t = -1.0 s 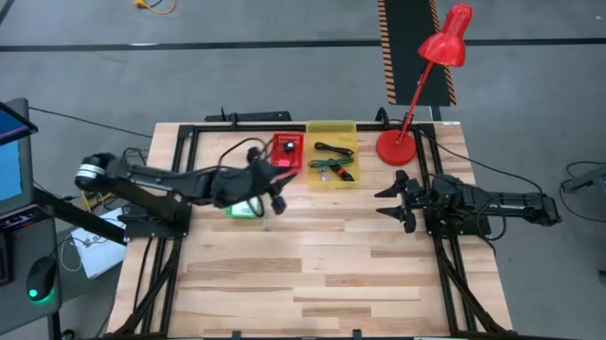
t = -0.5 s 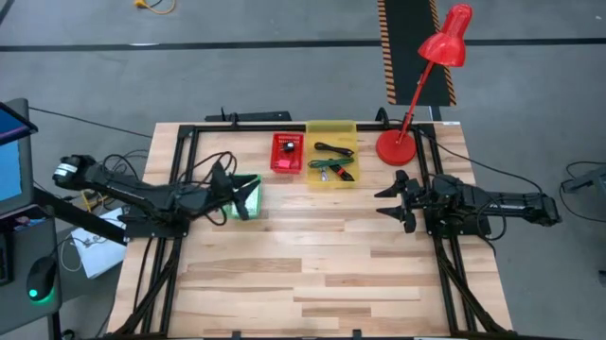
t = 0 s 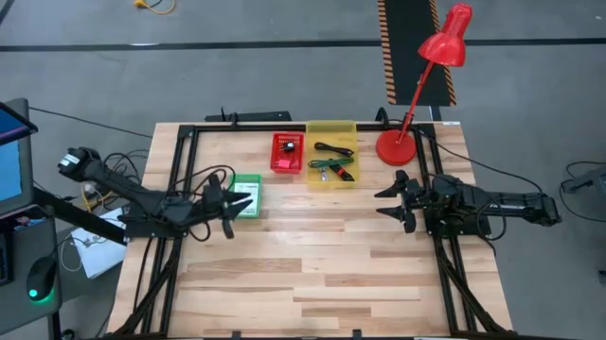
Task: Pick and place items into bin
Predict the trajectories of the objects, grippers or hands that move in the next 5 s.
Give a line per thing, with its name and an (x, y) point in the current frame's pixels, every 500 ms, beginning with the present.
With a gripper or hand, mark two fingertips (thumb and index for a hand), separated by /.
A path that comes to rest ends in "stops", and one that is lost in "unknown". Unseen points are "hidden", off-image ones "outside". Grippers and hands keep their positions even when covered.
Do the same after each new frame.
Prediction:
robot's left gripper: (252, 194)/(253, 199) (250, 209)/(250, 215) (262, 198)/(262, 204) (240, 186)/(240, 192) (236, 185)/(237, 190) stops

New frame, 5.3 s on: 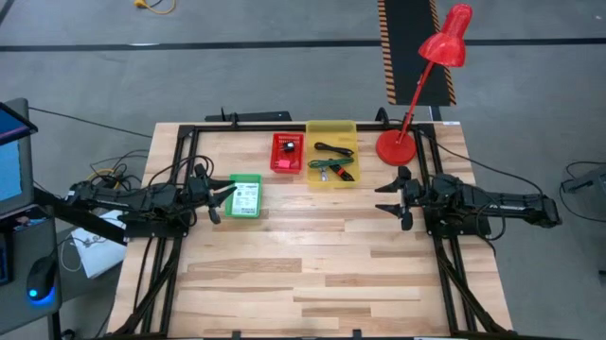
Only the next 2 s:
human hand: outside outside (2, 308)/(7, 294) (15, 275)/(33, 262) (23, 271)/(40, 262)

